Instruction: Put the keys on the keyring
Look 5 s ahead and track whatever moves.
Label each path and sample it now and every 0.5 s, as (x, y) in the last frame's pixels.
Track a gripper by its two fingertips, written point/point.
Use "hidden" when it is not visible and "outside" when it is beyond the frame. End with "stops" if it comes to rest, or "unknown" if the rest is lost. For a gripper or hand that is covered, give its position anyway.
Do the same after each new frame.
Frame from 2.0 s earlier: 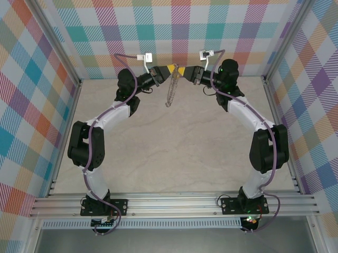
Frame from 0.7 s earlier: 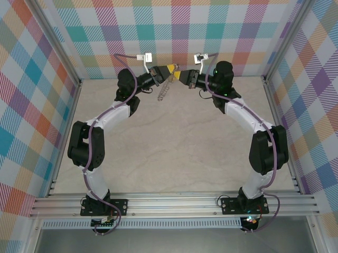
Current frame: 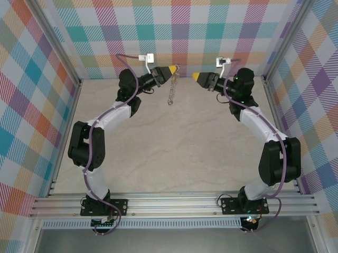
metal plate with keyrings: (173, 86) (176, 86) (175, 86) (174, 85) (175, 85) (176, 84) (175, 88) (177, 92) stops
key with yellow tag: (176, 77) (178, 79) (178, 78) (178, 77) (179, 77) (181, 77) (180, 82) (179, 85) stops
robot's left gripper: (176, 67)/(176, 67) (176, 66)/(176, 66) (178, 67)/(178, 67) (178, 66)/(178, 66) (178, 66)/(178, 66) (169, 63)/(172, 64) (170, 61)/(172, 63) (175, 66)/(177, 68) (178, 70)/(179, 71) (177, 72)/(179, 73) (178, 73)/(179, 74)
robot's right gripper: (193, 75)/(195, 75) (190, 70)/(191, 70) (181, 68)/(182, 68) (180, 66)/(181, 66) (180, 66)/(180, 66) (182, 66)/(182, 66) (181, 69)/(181, 69) (180, 73)/(180, 73) stops

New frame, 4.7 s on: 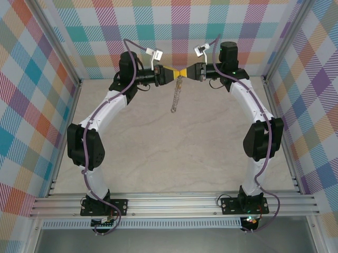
key with yellow tag: (180, 85) (180, 84) (181, 83) (182, 80) (180, 79) (179, 80) stops
robot's right gripper: (180, 73)/(180, 73) (180, 73)/(180, 73) (185, 76)/(185, 75) (187, 78)/(189, 78) (178, 80)/(180, 79) (177, 80)/(177, 80) (173, 79)/(173, 79) (188, 79)/(190, 79) (182, 69)/(183, 70) (178, 68)/(179, 69) (178, 69)/(178, 69)

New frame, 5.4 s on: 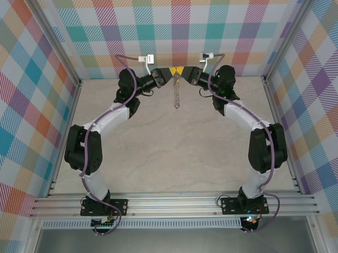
metal plate with keyrings: (176, 90) (183, 87) (180, 95) (180, 95) (182, 93) (183, 94) (182, 94) (181, 93) (180, 92) (179, 93) (180, 96)
key with yellow tag: (177, 79) (186, 77) (180, 84) (182, 84) (181, 85) (181, 86) (181, 86) (181, 86) (181, 87) (183, 87) (186, 87)
robot's left gripper: (175, 69)/(176, 69) (165, 63)/(170, 64) (173, 70)/(175, 71) (178, 73)/(180, 74) (180, 75)/(181, 76) (181, 76)/(181, 76) (182, 74)/(182, 74) (182, 75)/(182, 75) stops
robot's right gripper: (177, 69)/(178, 69) (186, 69)/(186, 69) (184, 75)/(184, 75) (183, 75)/(183, 75) (182, 76)/(182, 76) (182, 76)/(182, 76) (191, 79)/(192, 79) (179, 87)/(181, 87) (180, 87)/(181, 87) (181, 87)/(181, 87) (185, 88)/(185, 88)

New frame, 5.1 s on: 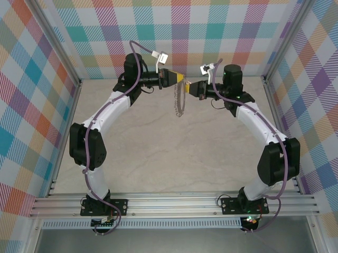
robot's left gripper: (183, 77)/(183, 77) (183, 77)/(183, 77) (183, 78)/(183, 78) (183, 79)/(183, 79) (183, 81)/(183, 81) (182, 81)/(182, 81) (183, 85)/(183, 85) stops
robot's right gripper: (185, 87)/(185, 87) (187, 84)/(187, 84) (186, 85)/(186, 85) (186, 85)/(186, 85) (185, 83)/(186, 83) (185, 82)/(186, 82) (190, 87)/(191, 87) (192, 88)/(192, 88) (191, 86)/(191, 86) stops

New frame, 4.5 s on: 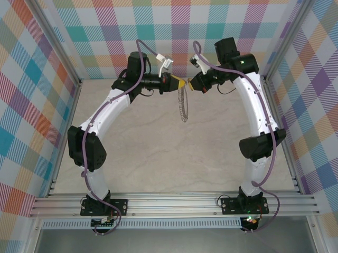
metal plate with keyrings: (183, 103) (183, 103) (184, 103) (186, 98) (186, 97) (187, 98) (191, 95) (194, 94) (203, 105) (210, 119) (207, 122)
key with yellow tag: (191, 85) (190, 86) (190, 86) (192, 82) (193, 83) (193, 87) (192, 86) (194, 89) (202, 102) (199, 118) (195, 117)
robot's left gripper: (184, 84)/(184, 84) (185, 85)/(185, 85) (184, 86)/(184, 86) (183, 87)/(184, 89) (177, 88)/(180, 91) (157, 81)/(164, 82) (153, 86)/(161, 87) (151, 85)/(159, 86) (152, 86)/(159, 86) (153, 87)/(160, 87) (158, 92)/(165, 91)
robot's right gripper: (191, 85)/(191, 85) (190, 86)/(190, 86) (191, 86)/(191, 86) (192, 82)/(192, 82) (195, 80)/(196, 80) (193, 85)/(193, 85) (191, 83)/(191, 83) (191, 94)/(192, 94) (200, 102)/(200, 102) (199, 116)/(199, 116) (193, 119)/(194, 119)

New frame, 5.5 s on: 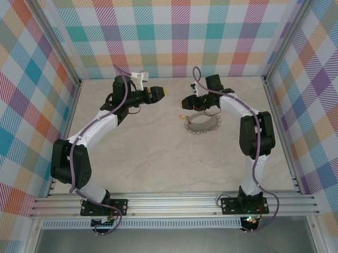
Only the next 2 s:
robot's left gripper: (159, 91)/(166, 91) (154, 88)/(165, 88) (119, 98)/(138, 97) (101, 129)/(120, 126) (105, 128)/(123, 126)
robot's right gripper: (181, 106)/(186, 107) (192, 101)/(203, 102) (210, 109)/(226, 111) (224, 114)/(242, 117) (224, 124)/(242, 125)

